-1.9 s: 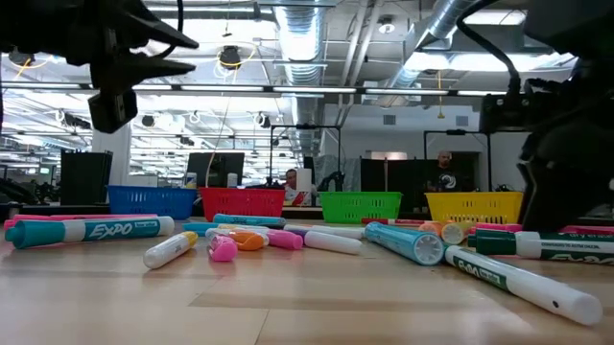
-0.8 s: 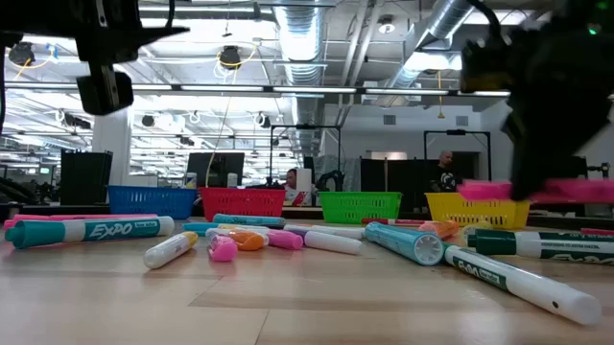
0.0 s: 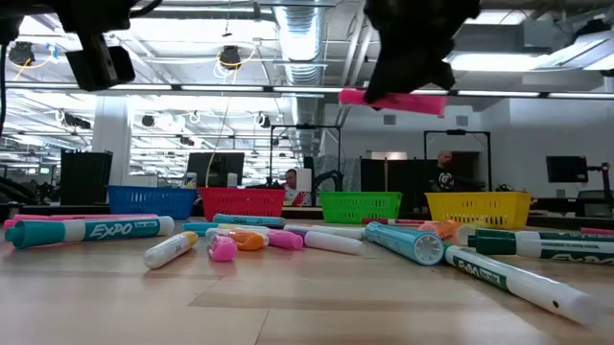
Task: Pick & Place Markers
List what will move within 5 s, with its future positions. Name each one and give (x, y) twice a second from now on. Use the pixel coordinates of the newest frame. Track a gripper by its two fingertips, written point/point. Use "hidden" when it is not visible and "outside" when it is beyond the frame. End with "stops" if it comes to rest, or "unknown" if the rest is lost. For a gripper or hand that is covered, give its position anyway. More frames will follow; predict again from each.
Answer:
pink highlighter: (392, 101) (403, 130) (391, 133) (379, 135) (368, 153) (369, 190) hidden hidden hidden hidden hidden
robot's right gripper: (367, 105)/(371, 109) (385, 137)/(391, 139) (390, 145)/(394, 147) (367, 140)/(370, 141) (355, 158)/(358, 158) (353, 192)/(355, 191) (348, 188)/(354, 186) (347, 143)/(355, 145) (339, 96)/(343, 100) (465, 121)/(458, 126) (546, 127)/(543, 132)

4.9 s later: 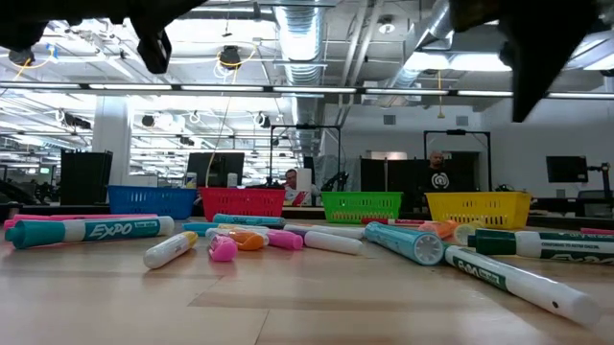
robot's left gripper: outside outside outside (200, 7)/outside (173, 91)/(167, 72) (143, 80)/(135, 58) (130, 55)/(126, 46) (109, 110)/(107, 104) (106, 152)/(106, 145) (99, 172)/(98, 162) (105, 163)/(104, 152)
robot's right gripper: (524, 117)/(521, 123) outside outside (610, 214)/outside (592, 213)/(599, 217) (589, 211)/(596, 216) (566, 205)/(575, 214) (566, 206)/(574, 213) (564, 204)/(572, 212) (601, 207)/(603, 217) outside

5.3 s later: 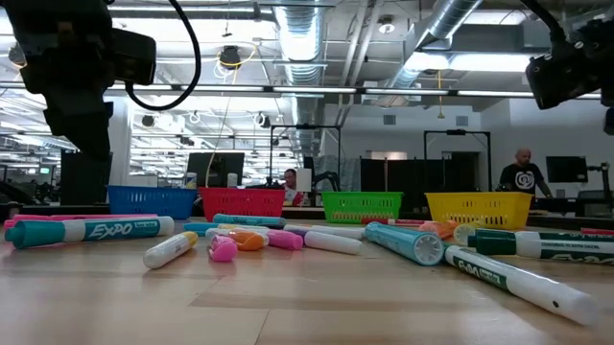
red dry-erase marker: (608, 234) (608, 234) (608, 234) (554, 216) (524, 199) (494, 183) (470, 170) hidden hidden hidden hidden
robot's left gripper: (105, 163)/(104, 152) (106, 163)/(105, 152) (110, 162)/(109, 151) (125, 155)/(126, 144) (135, 142)/(139, 129) (155, 136)/(161, 122) (161, 130)/(167, 117) (165, 127)/(170, 115) (213, 112)/(219, 102) (244, 87)/(245, 73) (242, 80)/(240, 66)
robot's right gripper: outside outside outside (533, 222)/(534, 223) (436, 161)/(439, 160) (459, 171)/(462, 169) (461, 173)/(467, 170) (434, 169)/(443, 166) (410, 152)/(416, 151) (445, 151)/(448, 149) (484, 122)/(493, 141)

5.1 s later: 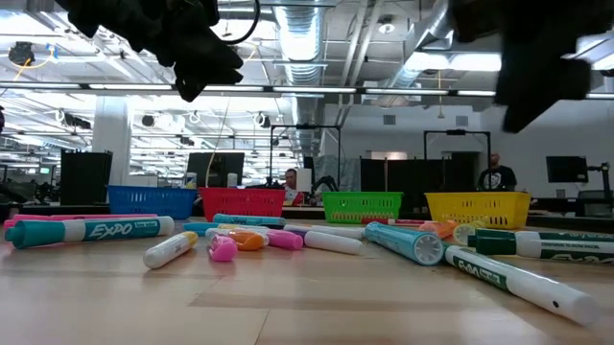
thick dark green Expo marker: (564, 246) (560, 245) (556, 244) (557, 243) (577, 243) (584, 243) (585, 243) (586, 239) (587, 219) (544, 193) (449, 165)
robot's left gripper: (242, 80)/(240, 66) (241, 79)/(240, 65) (238, 73)/(235, 58) (234, 68)/(229, 51) (229, 62)/(224, 44) (228, 61)/(223, 42) (223, 55)/(217, 35) stops
robot's right gripper: (502, 106)/(509, 130) (574, 187)/(564, 199) (594, 290)/(585, 280) (563, 196)/(563, 197) (570, 139)/(570, 144) (608, 255)/(606, 247) outside/(611, 268) outside outside (549, 203)/(550, 203) (414, 167)/(418, 168)

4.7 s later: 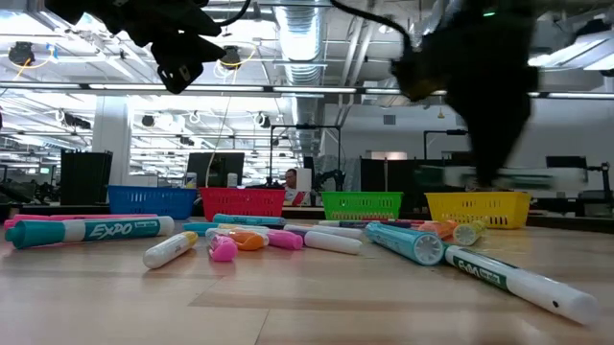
thick dark green Expo marker: (501, 178) (414, 156) (447, 158) (467, 164) (479, 173) hidden hidden hidden hidden hidden hidden
robot's left gripper: (223, 55)/(217, 35) (229, 60)/(225, 41) (237, 69)/(238, 52) (239, 70)/(241, 54) (239, 70)/(241, 54) (239, 70)/(241, 54) (237, 67)/(239, 50) (237, 67)/(239, 50) (235, 65)/(237, 46) (192, 60)/(189, 35) (165, 72)/(169, 45)
robot's right gripper: (481, 186)/(484, 187) (412, 162)/(414, 161) (438, 163)/(440, 161) (463, 168)/(466, 167) (482, 185)/(484, 184) (479, 186)/(482, 183) (455, 164)/(460, 163) (406, 101)/(413, 105) (389, 109)/(394, 114) (396, 131)/(403, 137) (383, 119)/(388, 118)

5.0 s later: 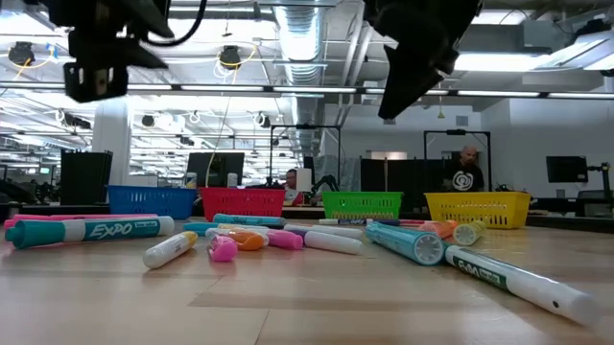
teal Expo marker: (90, 230) (90, 230) (90, 230) (90, 230) (120, 233) (140, 235) stops
robot's left gripper: (165, 72)/(169, 45) (152, 135)/(165, 110) (99, 156)/(114, 134) (110, 192)/(126, 179) (108, 225)/(124, 217) (123, 220)/(140, 209) (142, 199)/(161, 185) (161, 188)/(180, 171) (170, 191)/(190, 174) (172, 200)/(192, 184) (160, 225)/(181, 211)
robot's right gripper: (383, 119)/(388, 118) (385, 116)/(386, 112) (387, 113)/(388, 110) (387, 111)/(388, 109) (386, 111)/(388, 108) (381, 108)/(383, 106) (381, 108)/(383, 106) (384, 105)/(386, 103) stops

